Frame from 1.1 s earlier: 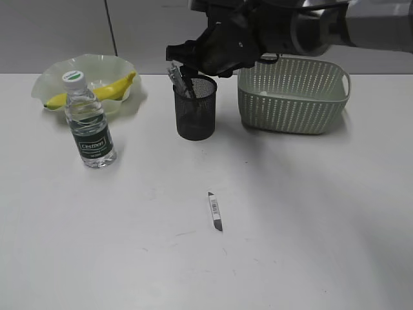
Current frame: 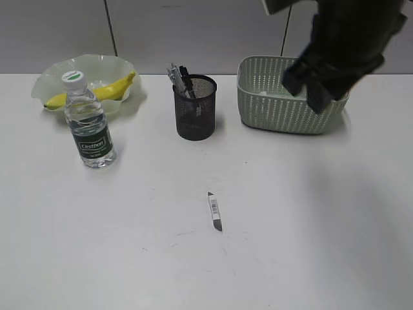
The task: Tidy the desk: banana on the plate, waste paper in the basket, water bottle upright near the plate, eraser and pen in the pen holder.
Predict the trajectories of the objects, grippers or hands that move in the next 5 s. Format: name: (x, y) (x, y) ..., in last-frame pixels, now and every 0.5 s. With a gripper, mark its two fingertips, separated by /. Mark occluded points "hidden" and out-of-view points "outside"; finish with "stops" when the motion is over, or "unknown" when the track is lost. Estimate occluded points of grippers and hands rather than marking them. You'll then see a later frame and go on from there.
grey and white eraser: (215, 211) (215, 211) (215, 211) (215, 211) (215, 211) (215, 211) (212, 211) (211, 143) (203, 84) (194, 66) hidden
robot's left gripper: outside outside outside (60, 164)/(76, 163) (188, 167)/(206, 162) (198, 197)/(224, 196) (203, 209)/(215, 210) (220, 158)/(225, 158) (197, 58)/(201, 58) (198, 72)/(203, 72) (190, 73)/(211, 73)
robot's right gripper: (313, 105)/(330, 94) outside outside stops

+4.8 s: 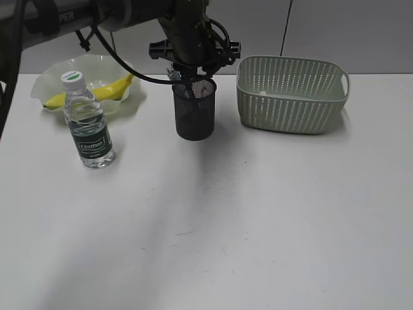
robot's left gripper: (196, 73)/(210, 73) (171, 52)/(195, 53) (167, 6)/(196, 8) (23, 126)/(54, 139) outside stops

